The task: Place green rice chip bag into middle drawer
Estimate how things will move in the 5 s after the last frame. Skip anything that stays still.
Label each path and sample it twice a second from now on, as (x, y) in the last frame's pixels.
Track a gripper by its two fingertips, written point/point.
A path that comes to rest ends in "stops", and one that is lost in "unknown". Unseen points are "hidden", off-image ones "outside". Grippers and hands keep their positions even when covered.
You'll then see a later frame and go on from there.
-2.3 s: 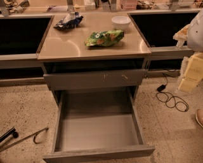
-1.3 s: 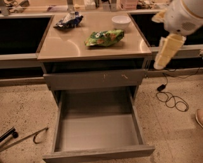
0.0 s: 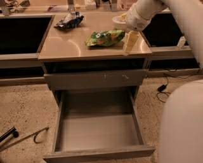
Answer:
green rice chip bag: (104, 39) (104, 39) (104, 39) (104, 39) (104, 40) (104, 42) (112, 43) (120, 47) (121, 53) (119, 60) (117, 67)
robot gripper: (118, 18)/(126, 54) (110, 19)/(117, 51) (105, 22)/(113, 52) (103, 26)/(110, 52) (102, 31)/(108, 51) (102, 34)/(106, 49) (108, 34)/(111, 45) (116, 37)/(119, 49) (118, 42)/(121, 55) (116, 49)/(118, 62) (115, 56)/(116, 68)

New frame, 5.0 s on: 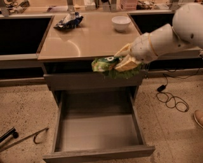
green rice chip bag: (117, 67) (109, 88) (101, 108) (100, 110) (93, 116) (89, 124) (86, 127) (85, 128) (84, 126) stops
robot gripper: (115, 56)/(116, 68) (108, 77)/(109, 89) (101, 97)/(102, 110) (100, 100)/(100, 113) (93, 108)/(93, 119) (89, 115)/(88, 126) (86, 119)/(86, 129) (85, 119)/(84, 129) (84, 119)/(84, 127) (83, 118)/(83, 126) (83, 118)/(83, 126)

